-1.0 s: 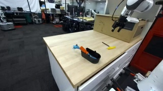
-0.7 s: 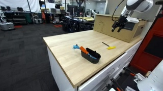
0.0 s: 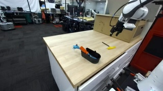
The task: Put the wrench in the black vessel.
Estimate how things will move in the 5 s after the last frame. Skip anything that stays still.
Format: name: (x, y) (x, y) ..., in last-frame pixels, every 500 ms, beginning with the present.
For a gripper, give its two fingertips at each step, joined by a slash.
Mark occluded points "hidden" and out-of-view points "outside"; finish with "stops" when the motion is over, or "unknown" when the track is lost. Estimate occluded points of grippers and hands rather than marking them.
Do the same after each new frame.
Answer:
yellow T-handle hex wrench: (109, 46) (109, 46) (109, 46) (109, 46) (110, 46) (111, 47) (111, 46) (110, 44) (110, 42) (107, 41) (100, 40)
gripper: (116, 35)/(111, 36) (115, 39)/(110, 40) (114, 42)/(109, 43) (112, 45)/(107, 46) (111, 46)/(108, 47) (111, 46)/(111, 46) (112, 47)/(111, 47) (112, 45)/(111, 45) (109, 42)/(108, 42) (109, 42)/(108, 42) (102, 42)/(101, 42)

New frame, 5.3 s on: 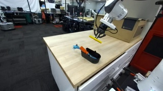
yellow T-handle hex wrench: (96, 39) (93, 37) (90, 36) (88, 33) (85, 35) (85, 36) (86, 37) (85, 37) (86, 41) (88, 46) (89, 49)
gripper: (96, 40)/(95, 40) (92, 38)/(91, 38) (91, 38)/(90, 37) (89, 35)/(88, 34) (84, 35)/(84, 35) (84, 36)/(84, 35) (86, 37)/(86, 36) (84, 36)/(84, 36) (85, 39)/(85, 39) (87, 45)/(87, 45) (88, 49)/(89, 48)

